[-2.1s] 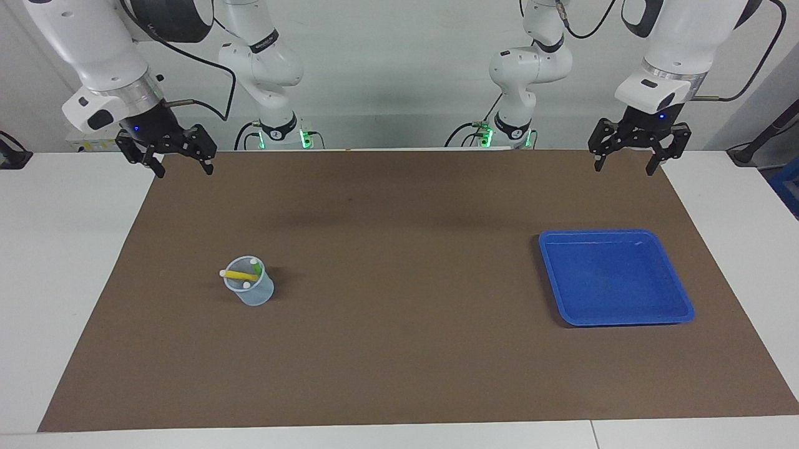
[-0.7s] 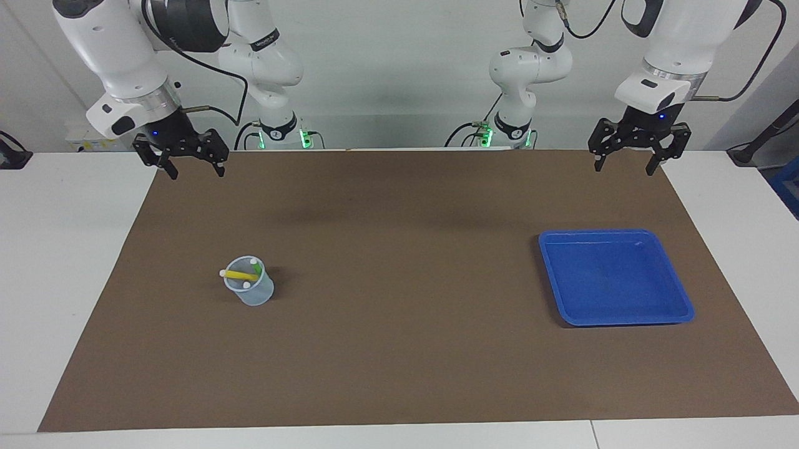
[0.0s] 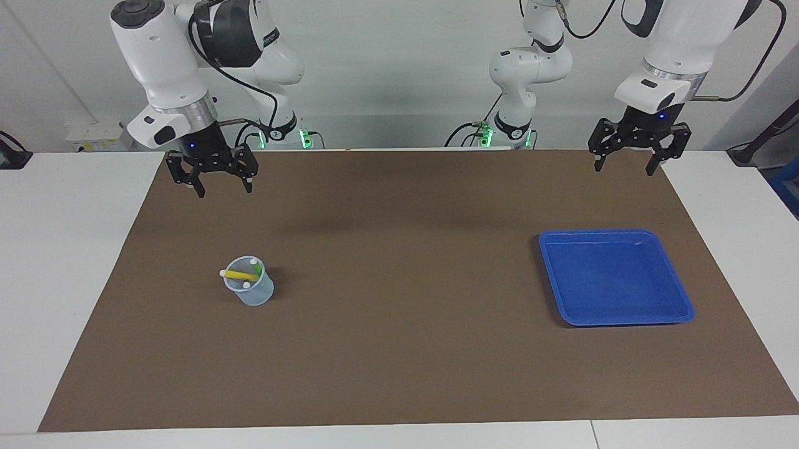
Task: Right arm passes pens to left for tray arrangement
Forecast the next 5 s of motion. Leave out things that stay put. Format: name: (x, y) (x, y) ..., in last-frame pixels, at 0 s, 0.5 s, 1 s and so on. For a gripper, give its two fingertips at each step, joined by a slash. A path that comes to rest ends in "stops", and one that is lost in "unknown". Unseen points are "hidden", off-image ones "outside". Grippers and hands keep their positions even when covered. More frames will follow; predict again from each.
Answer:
robot's right gripper: (204, 195)/(248, 190) (217, 209)/(260, 204) (225, 235)/(259, 227) (233, 243)/(256, 234) (232, 254)/(256, 245) (240, 265)/(262, 256) (250, 267)/(271, 259) (243, 269)/(264, 261) (246, 268)/(264, 262) (252, 266)/(259, 264) (246, 263)/(253, 260)

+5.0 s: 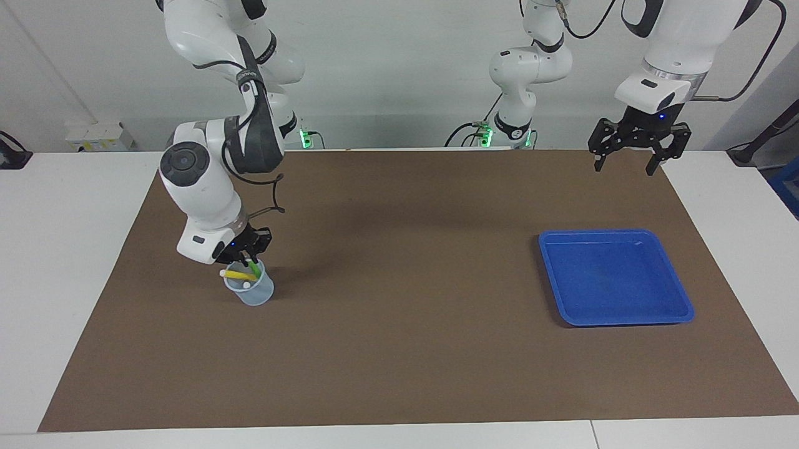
green pen: (257, 273) (232, 255) (290, 241) (349, 226) (416, 215) (452, 216) (475, 216) (476, 214) (477, 210) stops
robot's left gripper: (601, 168)/(649, 171) (601, 168)/(649, 171) (601, 168)/(649, 171) (610, 168)/(658, 170) (621, 194)/(670, 194) (620, 211)/(663, 211) (625, 206)/(673, 209) (622, 211)/(660, 211) (576, 206)/(576, 188) (527, 212)/(518, 195) (491, 210)/(485, 200)
robot's right gripper: (247, 264)/(254, 261) (223, 249)/(231, 246) (257, 228)/(265, 226) (337, 212)/(345, 212) (409, 196)/(414, 197) (443, 199)/(448, 202) (464, 201)/(467, 204) (464, 200)/(467, 204) (466, 195)/(469, 199) stops

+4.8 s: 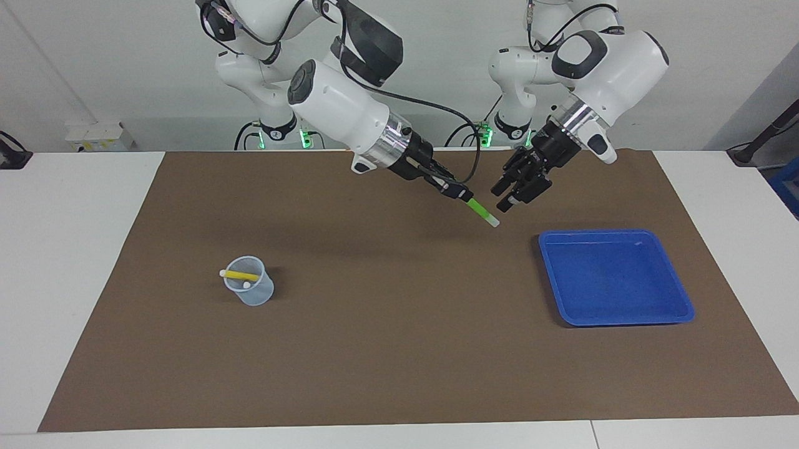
green pen: (477, 207) (477, 207) (477, 207) (477, 207) (478, 207) (497, 203) (514, 202) (538, 204) (574, 214) (612, 229) (626, 254)
robot's left gripper: (503, 209)/(496, 194) (492, 219)/(485, 209) (492, 222)/(486, 214) (487, 222)/(481, 214) (480, 219)/(477, 215) (498, 212)/(497, 209) (512, 212)/(512, 209) (536, 212)/(540, 212) (569, 224)/(575, 225) (606, 234)/(613, 234) (628, 257)/(635, 257)
robot's right gripper: (466, 194)/(469, 198) (466, 194)/(469, 198) (465, 195)/(469, 199) (465, 194)/(469, 198) (466, 193)/(469, 197) (465, 184)/(475, 191) (427, 177)/(456, 190) (390, 187)/(428, 188) (297, 225)/(337, 217) (224, 246)/(265, 235) (198, 258)/(235, 244)

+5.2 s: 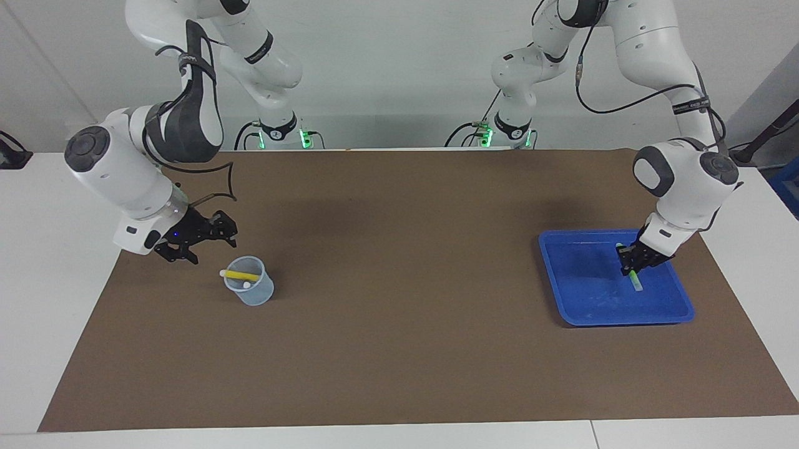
robot's left gripper: (626, 274)/(633, 274) (632, 279)/(638, 279) (639, 276)/(645, 276) (628, 276)/(656, 274) (633, 280)/(668, 277) (638, 282)/(676, 280) (642, 277)/(681, 275) (635, 274)/(672, 270) (619, 263)/(654, 254) (607, 256)/(638, 245) (603, 254)/(632, 242)
robot's right gripper: (198, 261)/(233, 245) (200, 268)/(224, 256) (205, 274)/(226, 264) (214, 279)/(231, 270) (219, 281)/(235, 273) (224, 281)/(236, 275) (226, 281)/(237, 275) (226, 281)/(237, 275) (225, 277)/(236, 272) stops

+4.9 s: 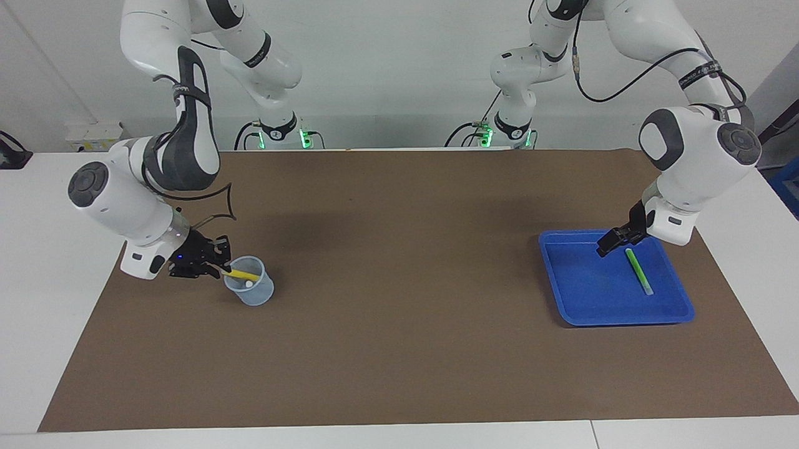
yellow pen: (243, 276) (243, 276) (244, 276) (245, 275) (246, 273) (247, 270) (243, 262) (231, 237) (238, 231) (254, 228) (276, 223)
robot's left gripper: (603, 254)/(632, 242) (601, 253)/(629, 241) (599, 252)/(627, 239) (599, 252)/(627, 239) (599, 252)/(628, 239) (596, 251)/(623, 239) (590, 248)/(616, 234) (572, 242)/(593, 224) (555, 237)/(568, 214) (529, 230)/(536, 203) (514, 225)/(520, 197)
robot's right gripper: (219, 276)/(230, 270) (222, 275)/(231, 270) (224, 273)/(231, 269) (226, 272)/(233, 268) (233, 269)/(240, 265) (231, 265)/(238, 261) (228, 256)/(236, 252) (212, 224)/(221, 219) (220, 215)/(230, 212) (232, 211)/(241, 208) (256, 207)/(265, 204)

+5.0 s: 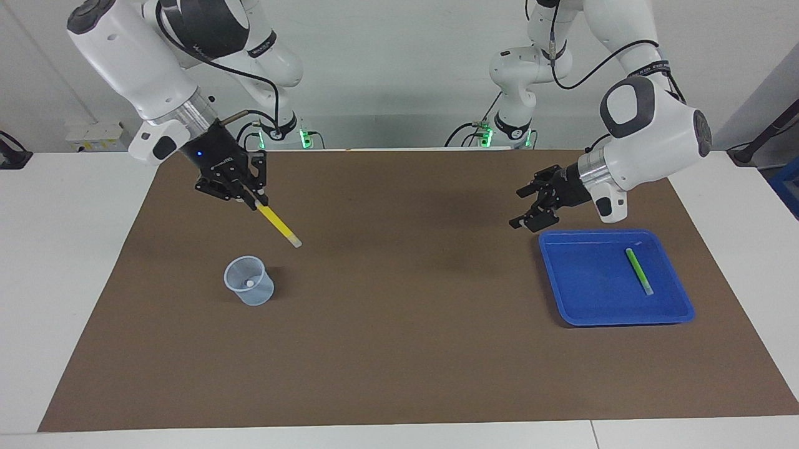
yellow pen: (277, 223) (299, 218) (315, 216) (322, 216) (345, 213) (391, 211) (429, 208) (458, 204) stops
robot's left gripper: (514, 225)/(520, 197) (498, 225)/(502, 195) (495, 223)/(499, 193) (495, 223)/(499, 193) (495, 223)/(499, 193) (495, 223)/(498, 193) (489, 226)/(488, 194) (472, 231)/(465, 197) (467, 230)/(459, 196) (447, 218)/(446, 199) (458, 221)/(455, 202)
robot's right gripper: (257, 207)/(265, 204) (279, 202)/(288, 199) (295, 200)/(304, 197) (301, 200)/(309, 197) (320, 196)/(328, 193) (364, 194)/(373, 191) (409, 190)/(417, 188) (441, 185)/(449, 183) stops

